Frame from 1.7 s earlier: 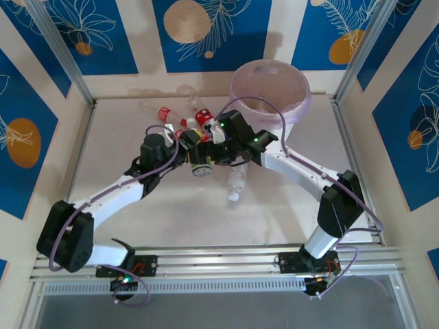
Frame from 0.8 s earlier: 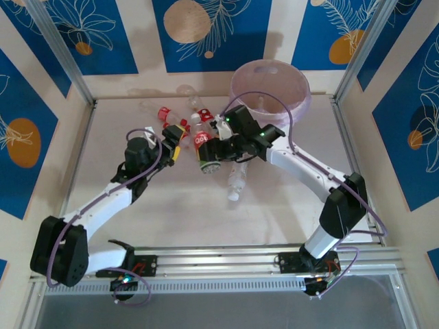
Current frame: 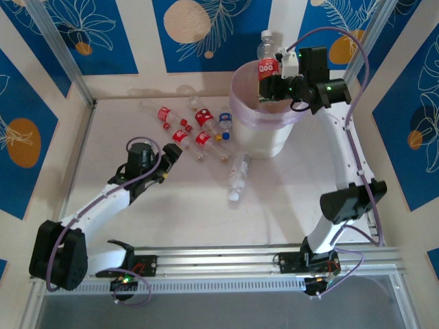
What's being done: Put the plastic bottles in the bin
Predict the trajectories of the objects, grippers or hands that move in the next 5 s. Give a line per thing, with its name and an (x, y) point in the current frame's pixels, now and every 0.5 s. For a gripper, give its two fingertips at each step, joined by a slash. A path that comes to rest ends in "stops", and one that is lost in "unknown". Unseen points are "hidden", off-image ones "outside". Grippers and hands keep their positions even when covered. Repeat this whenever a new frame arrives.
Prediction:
red-label bottle with white cap: (268, 70) (270, 82) (268, 88) hidden hidden hidden hidden hidden hidden hidden hidden
clear bottle with white label: (239, 175) (239, 175) (239, 175) (239, 175) (239, 175) (239, 175) (239, 175) (238, 175) (235, 174) (221, 160) (218, 152)
robot's left gripper: (169, 168)/(179, 151) (167, 171)/(178, 155) (167, 172)/(179, 156) (167, 172)/(179, 156) (169, 174)/(183, 159) (200, 169)/(220, 164) (226, 177)/(248, 180) (224, 184)/(244, 188) (228, 183)/(242, 186) (214, 175)/(228, 178) (208, 167)/(218, 168)
robot's right gripper: (261, 87)/(272, 86) (265, 101)/(276, 100) (264, 100)/(280, 98) (260, 97)/(280, 95) (261, 78)/(286, 74) (274, 99)/(302, 99) (284, 133)/(309, 141) (287, 136)/(312, 145) (287, 137)/(311, 145) (259, 153)/(280, 156) (218, 151)/(237, 154)

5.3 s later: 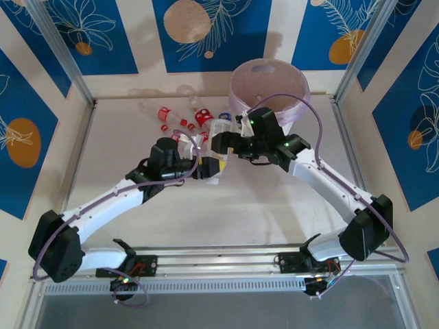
clear bottle with white label: (217, 149) (221, 148) (238, 118) (255, 85) (266, 71) (264, 87) (262, 97) (263, 101) (261, 104) stops
robot's left gripper: (214, 164)/(223, 165) (220, 163)/(227, 163) (217, 163)/(228, 164) (208, 159)/(219, 157) (192, 172)/(208, 162) (182, 173)/(196, 161) (181, 174)/(196, 161) (181, 174)/(195, 162) (179, 173)/(195, 161) (171, 151)/(188, 139) (164, 144)/(180, 132)
robot's right gripper: (213, 146)/(231, 150) (212, 142)/(226, 145) (215, 130)/(228, 132) (234, 80)/(248, 78) (261, 63)/(273, 62) (256, 87)/(268, 85) (251, 96)/(268, 93) (257, 76)/(275, 73) (257, 93)/(265, 92) (254, 79)/(270, 78) (265, 95)/(285, 93)

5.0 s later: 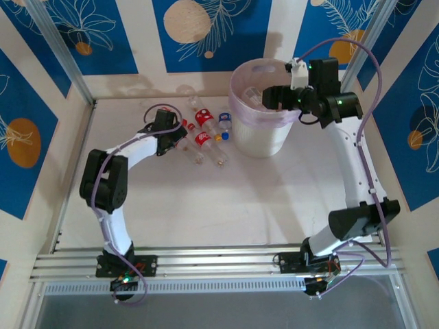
cola bottle with red cap: (184, 145) (183, 146) (183, 147) (181, 150) (184, 152) (194, 154) (199, 154) (200, 152) (203, 147) (227, 105) (254, 79)
robot's left gripper: (164, 145)/(179, 133) (167, 145)/(178, 133) (169, 146)/(178, 136) (169, 149)/(177, 139) (172, 147)/(180, 138) (191, 149)/(197, 142) (195, 143)/(200, 135) (194, 141)/(199, 134) (188, 143)/(196, 129) (171, 149)/(178, 133) (170, 156)/(178, 140)
robot's right gripper: (266, 97)/(286, 95) (274, 117)/(295, 117) (276, 117)/(296, 117) (266, 120)/(286, 118) (217, 144)/(235, 136) (197, 156)/(214, 152) (192, 161)/(209, 158) (193, 160)/(204, 159) (197, 160)/(208, 159) (213, 126)/(224, 123) (257, 80)/(269, 79)

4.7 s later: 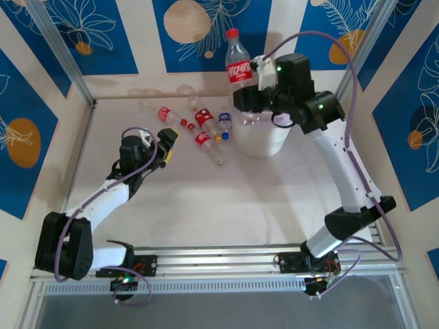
cola bottle with red cap: (241, 80) (262, 78) (272, 84) (270, 90) stops
cola bottle with red cap: (163, 114) (163, 114) (163, 114) (163, 114) (163, 114) (163, 114) (163, 114) (163, 114) (163, 114) (156, 115) (154, 121)
robot's left gripper: (171, 151)/(178, 135) (169, 156)/(177, 140) (170, 156)/(178, 140) (169, 155)/(177, 140) (169, 156)/(178, 141) (164, 161)/(176, 146) (159, 141)/(175, 128) (160, 120)/(175, 107) (155, 123)/(168, 109) (154, 127)/(162, 117) (152, 130)/(160, 122)
robot's right gripper: (235, 97)/(247, 94) (267, 83)/(278, 83) (265, 98)/(279, 98) (266, 80)/(288, 79) (264, 83)/(273, 82) (265, 83)/(276, 82) (264, 73)/(279, 71) (268, 116)/(287, 115) (274, 138)/(292, 138) (276, 143)/(295, 143) (276, 147)/(295, 148)

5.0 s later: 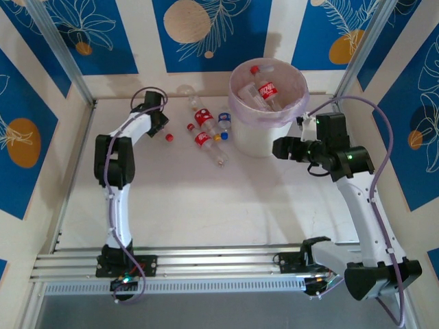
cola bottle with red cap: (154, 121) (174, 143) (191, 157) (201, 158) (205, 148) (216, 120) (256, 79) (281, 61) (282, 79) (281, 89) (280, 94)
robot's left gripper: (152, 130)/(160, 122) (170, 144)/(179, 138) (190, 166)/(198, 166) (202, 162)/(209, 164) (203, 160)/(214, 162) (190, 156)/(204, 162) (181, 164)/(198, 161) (180, 163)/(197, 159) (180, 164)/(197, 159) (182, 166)/(198, 160) (183, 167)/(199, 160)
robot's right gripper: (276, 147)/(295, 148) (247, 156)/(265, 155) (211, 149)/(229, 152) (199, 138)/(215, 142) (200, 134)/(211, 136) (202, 94)/(214, 92) (245, 29)/(260, 25) (276, 39)/(290, 33) (271, 62)/(283, 57) (263, 75)/(281, 67) (267, 67)/(284, 62)

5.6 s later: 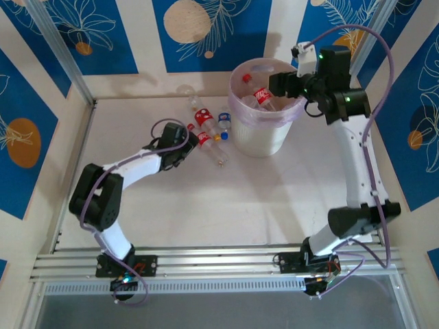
cola bottle with red cap: (209, 145) (209, 146) (208, 147) (206, 148) (202, 154) (203, 152) (204, 149) (205, 146) (206, 146) (232, 83) (278, 60)
robot's left gripper: (180, 156)/(193, 141) (187, 144)/(199, 130) (190, 147)/(201, 134) (191, 147)/(198, 137) (186, 151)/(193, 143) (186, 138)/(195, 131) (194, 135)/(202, 129) (195, 134)/(202, 127) (184, 138)/(195, 125) (165, 153)/(176, 137) (161, 163)/(174, 148)
robot's right gripper: (273, 80)/(292, 76) (283, 98)/(303, 95) (287, 104)/(306, 102) (289, 107)/(309, 105) (280, 116)/(300, 112) (222, 154)/(239, 144) (201, 157)/(219, 150) (202, 156)/(214, 153) (204, 156)/(214, 153) (230, 98)/(241, 94) (272, 74)/(284, 72)

